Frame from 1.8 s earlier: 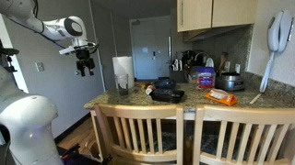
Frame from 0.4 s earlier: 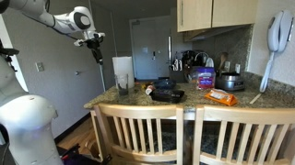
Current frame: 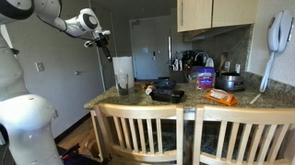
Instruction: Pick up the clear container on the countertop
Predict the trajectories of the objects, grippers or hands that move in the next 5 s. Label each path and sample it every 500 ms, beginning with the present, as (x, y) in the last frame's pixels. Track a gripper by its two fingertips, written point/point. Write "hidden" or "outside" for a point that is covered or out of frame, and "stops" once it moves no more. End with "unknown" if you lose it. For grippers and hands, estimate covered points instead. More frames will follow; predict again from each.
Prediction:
gripper: (111, 61)/(111, 59) (110, 56)/(113, 55) (109, 62)/(114, 61) (111, 71)/(118, 70) (112, 75)/(120, 75) (113, 76)/(120, 76) (114, 79)/(121, 79) (116, 81)/(120, 80) (118, 80)/(119, 80) (126, 63)/(126, 63) (144, 57)/(146, 58)

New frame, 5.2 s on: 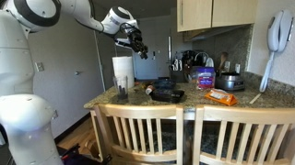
gripper: (144, 57)/(147, 58) (142, 58)/(146, 59) (140, 58)/(144, 59) (126, 62)/(129, 64) (117, 67)/(120, 71) (114, 72)/(119, 78) (113, 71)/(119, 76) (109, 77)/(116, 80) (110, 78)/(116, 81) (113, 80)/(115, 81) (116, 80)/(116, 80)

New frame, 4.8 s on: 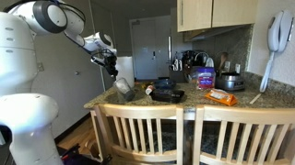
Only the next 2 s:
gripper: (115, 80)/(115, 80) (117, 80)/(118, 80) (122, 67)/(123, 67) (121, 60)/(123, 60) (119, 63)/(124, 63)

